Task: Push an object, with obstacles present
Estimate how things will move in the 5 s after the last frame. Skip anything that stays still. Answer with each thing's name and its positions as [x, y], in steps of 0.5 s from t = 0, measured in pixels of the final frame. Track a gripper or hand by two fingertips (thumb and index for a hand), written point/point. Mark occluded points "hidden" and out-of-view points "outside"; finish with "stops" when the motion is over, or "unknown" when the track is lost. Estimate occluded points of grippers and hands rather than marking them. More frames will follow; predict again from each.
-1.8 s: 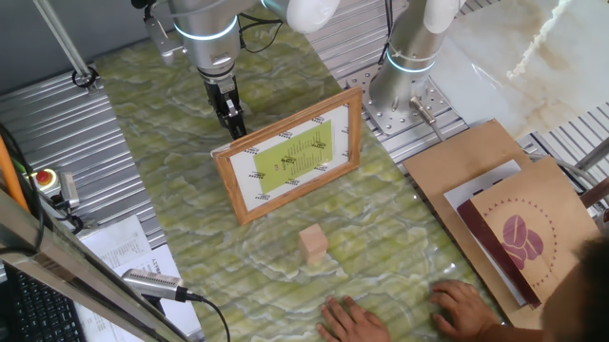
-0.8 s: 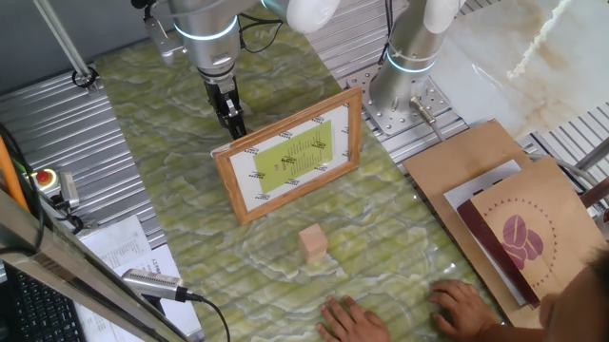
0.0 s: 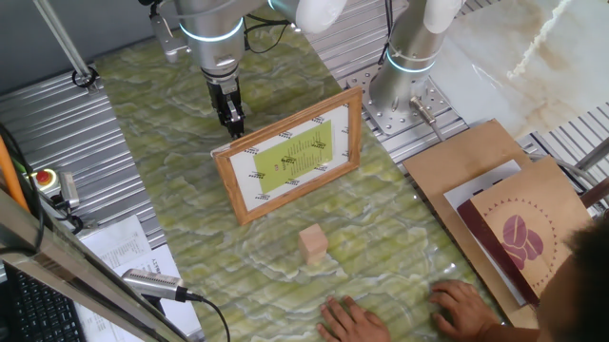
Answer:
yellow mango: hidden hidden hidden hidden hidden hidden [408, 249] [410, 229] stops
hand on the left: [367, 313]/[347, 298] [366, 314]/[346, 298] outside outside outside outside [419, 262]/[402, 247] [423, 279]/[402, 265] outside outside outside
gripper: [235, 138]/[224, 117] [231, 132]/[228, 126] [229, 129]/[229, 129] [225, 129]/[225, 129] [220, 126]/[220, 126] [224, 123]/[224, 123] [221, 129]/[221, 129] [223, 142]/[223, 142] [227, 150]/[227, 150] [227, 151]/[227, 151] [232, 163]/[232, 163]

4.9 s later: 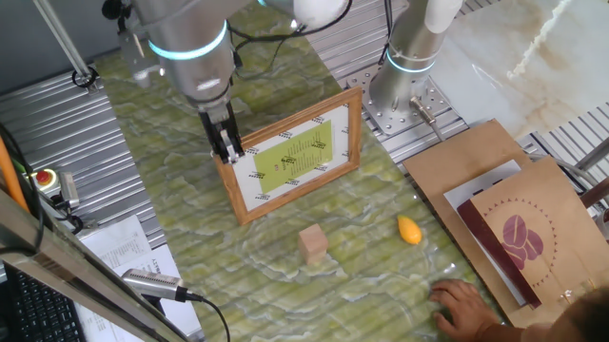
gripper: [231, 160]/[231, 160] [234, 164]/[234, 164] [233, 165]/[233, 165] [234, 163]/[234, 163] [248, 175]/[248, 175] [267, 188]/[267, 188] [266, 188]/[266, 188] [269, 190]/[269, 190] [291, 206]/[291, 206] [305, 212]/[305, 212] [305, 213]/[305, 213]

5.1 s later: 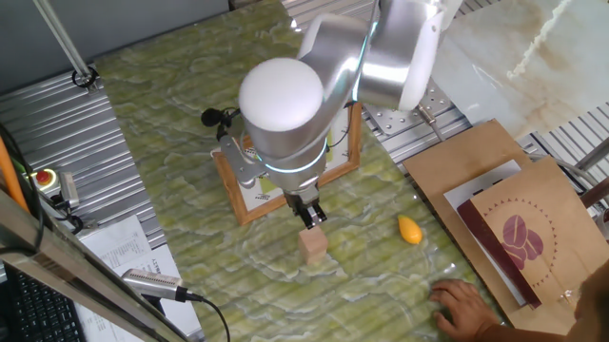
gripper: [305, 213]/[305, 213] [312, 216]/[312, 216] [335, 228]/[335, 228] [339, 224]/[339, 224] [339, 225]/[339, 225] [353, 221]/[353, 221] [359, 221]/[359, 221] [359, 220]/[359, 220] [357, 224]/[357, 224] [349, 231]/[349, 231] [346, 231]/[346, 231]

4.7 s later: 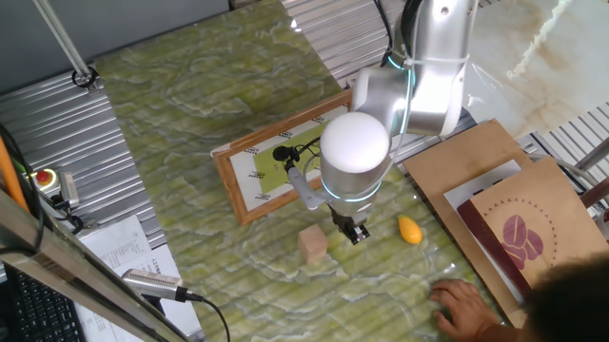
gripper: [347, 230]/[347, 230] [346, 231]/[346, 231] [338, 232]/[338, 232] [335, 233]/[335, 233] [330, 238]/[330, 238] [328, 237]/[328, 237] [328, 237]/[328, 237] [326, 238]/[326, 238] [325, 239]/[325, 239] stops

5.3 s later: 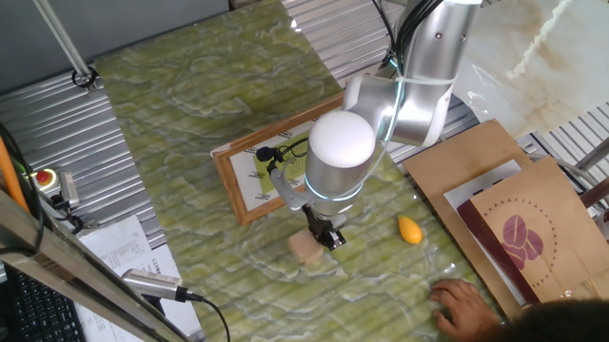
wooden block: [305, 247] [303, 249] [300, 250] stops
hand on the left: outside outside outside outside outside outside outside [350, 322]/[328, 322] [304, 276]/[278, 264] [307, 273]/[282, 259] [311, 274]/[285, 257]

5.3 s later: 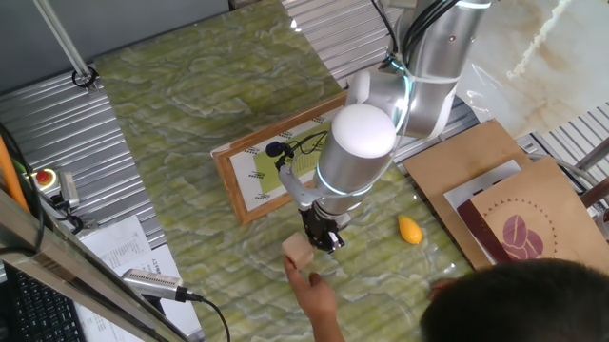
wooden block: [298, 251] [297, 251] [291, 253] [287, 255] [281, 256] [273, 257] [270, 258] stops
hand on the left: [313, 275]/[286, 257] [308, 269]/[285, 256] [300, 275]/[278, 258] [297, 276]/[275, 260] [285, 276]/[267, 259] [278, 276]/[260, 261] [275, 277]/[258, 265] [272, 277]/[255, 269] [274, 274]/[255, 270] [277, 271]/[254, 269] [281, 267]/[254, 269]
gripper: [314, 244]/[314, 244] [311, 246]/[311, 246] [305, 247]/[305, 247] [300, 248]/[300, 248] [294, 251]/[294, 251] [286, 251]/[286, 251] [283, 250]/[283, 250] [278, 251]/[278, 251] stops

